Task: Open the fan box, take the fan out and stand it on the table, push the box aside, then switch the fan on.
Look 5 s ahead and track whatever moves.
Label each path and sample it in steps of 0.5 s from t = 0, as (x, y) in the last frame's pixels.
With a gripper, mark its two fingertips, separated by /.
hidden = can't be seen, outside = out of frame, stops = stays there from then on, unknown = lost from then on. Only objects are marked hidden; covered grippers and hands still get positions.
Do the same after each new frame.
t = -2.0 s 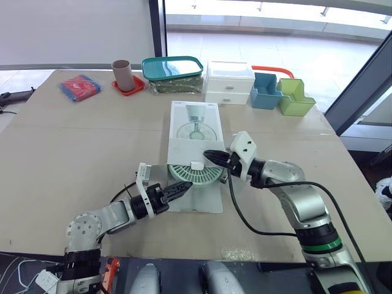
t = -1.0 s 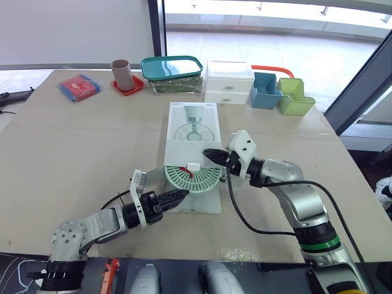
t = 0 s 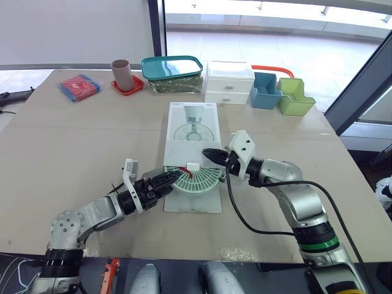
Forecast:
mint green desk fan: (193, 157) (194, 159) (193, 175) (193, 185) (189, 197) (188, 201) (184, 202) stops
left gripper: (181, 171)/(182, 173) (179, 175)/(181, 177) (178, 194)/(179, 195) (177, 207)/(178, 209) (170, 220)/(171, 222) (164, 225)/(165, 227) (142, 197)/(150, 220) (143, 172)/(149, 206) (145, 175)/(146, 208) (146, 184)/(142, 214) (154, 196)/(148, 222)
right gripper: (202, 153)/(203, 150) (203, 153)/(204, 150) (203, 153)/(204, 151) (202, 153)/(203, 151) (202, 153)/(203, 151) (201, 154)/(202, 151) (200, 154)/(201, 151) (198, 154)/(199, 152) (198, 155)/(199, 152) (197, 155)/(199, 153) (197, 162)/(198, 160)

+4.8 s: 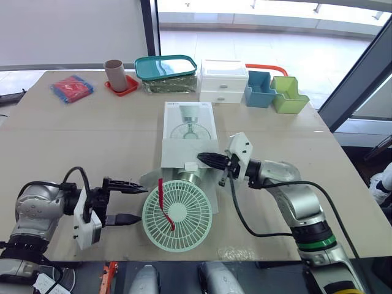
white cardboard fan box: (189, 148) (190, 148) (190, 148) (190, 148) (188, 145) (184, 140) (180, 136) (175, 133) (170, 130) (167, 129) (167, 129)
mint green desk fan: (180, 202) (184, 203) (186, 203) (188, 200) (182, 185) (171, 163) (160, 142) (135, 131) (106, 124) (80, 119) (71, 121)
left gripper: (149, 191)/(142, 219) (163, 202)/(157, 226) (172, 208)/(164, 228) (175, 209)/(167, 224) (166, 194)/(165, 206) (150, 170)/(160, 181) (133, 146)/(155, 156) (107, 136)/(131, 141) (79, 130)/(102, 129) (52, 125)/(76, 121) (42, 125)/(66, 121)
right gripper: (197, 156)/(198, 154) (198, 171)/(199, 168) (201, 177)/(203, 175) (204, 178)/(205, 175) (206, 176)/(208, 173) (211, 173)/(212, 170) (215, 170)/(216, 167) (212, 170)/(214, 163) (207, 171)/(210, 159) (203, 174)/(207, 154) (201, 179)/(207, 151)

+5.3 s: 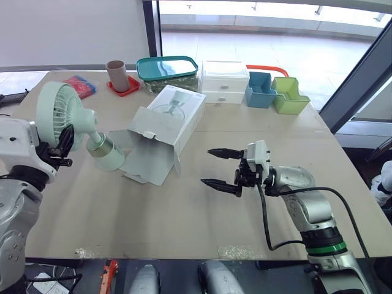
mint green desk fan: (77, 125) (74, 123) (79, 122) (84, 122) (85, 127) (85, 129) (84, 130) (84, 130) stops
left gripper: (49, 128)/(72, 124) (43, 124)/(67, 120) (47, 122)/(75, 121) (52, 122)/(85, 125) (66, 125)/(102, 140) (71, 124)/(108, 143) (94, 132)/(129, 156) (125, 156)/(151, 178) (132, 174)/(151, 190) (131, 173)/(150, 190) (134, 175)/(153, 193)
right gripper: (200, 179)/(207, 151) (200, 179)/(207, 151) (201, 180)/(208, 151) (201, 180)/(208, 151) (202, 181)/(210, 152) (203, 182)/(211, 153) (204, 182)/(212, 154) (202, 183)/(210, 155) (185, 182)/(199, 157) (170, 161)/(190, 143) (162, 157)/(182, 144)

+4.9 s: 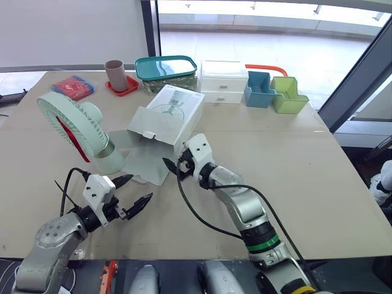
white cardboard fan box: (167, 129) (165, 128) (159, 129) (160, 128) (160, 128) (160, 128) (160, 128) (158, 129) (181, 135) (229, 145) (271, 141)
left gripper: (134, 175)/(153, 193) (135, 174)/(153, 191) (141, 174)/(159, 191) (144, 175)/(162, 192) (146, 175)/(164, 193) (146, 174)/(164, 192) (147, 173)/(166, 191) (150, 174)/(168, 192) (152, 174)/(169, 192) (156, 176)/(173, 194) (158, 175)/(174, 194)
right gripper: (162, 157)/(183, 143) (162, 153)/(176, 145) (185, 153)/(189, 150) (196, 160)/(205, 155) (197, 160)/(211, 153) (180, 147)/(196, 140) (179, 144)/(192, 139) (185, 141)/(191, 138) (216, 147)/(220, 145) (266, 162)/(270, 161) (294, 175)/(300, 175)

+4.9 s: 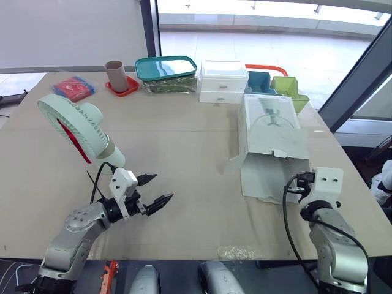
left gripper: (157, 175)/(174, 194) (159, 175)/(175, 194) (161, 174)/(175, 195) (161, 175)/(176, 195) (139, 172)/(161, 189) (103, 168)/(137, 179) (76, 162)/(116, 165) (74, 146)/(114, 147) (65, 139)/(104, 136) (66, 141)/(103, 137) (62, 138)/(96, 136)
right gripper: (297, 175)/(301, 174) (284, 176)/(299, 178) (260, 207)/(274, 188) (236, 213)/(247, 183) (224, 210)/(232, 178) (221, 212)/(227, 180) stops

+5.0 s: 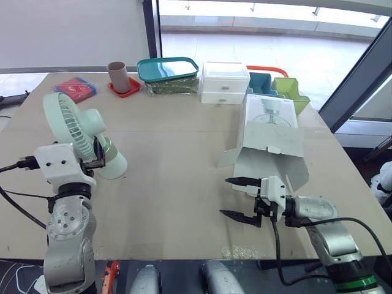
mint green desk fan: (84, 134) (85, 134) (113, 130) (142, 126) (169, 132) (182, 137) (184, 137) stops
left gripper: (62, 138)/(96, 136) (73, 138)/(96, 135) (98, 136)/(121, 133) (123, 133)/(147, 131) (148, 134)/(171, 136) (160, 135)/(182, 141) (164, 135)/(186, 142) stops
right gripper: (219, 210)/(225, 180) (217, 213)/(222, 182) (212, 200)/(219, 171) (206, 188)/(216, 159) (198, 169)/(212, 148) (192, 157)/(207, 144) (190, 153)/(203, 144) (190, 152)/(202, 144) (189, 152)/(200, 145) stops

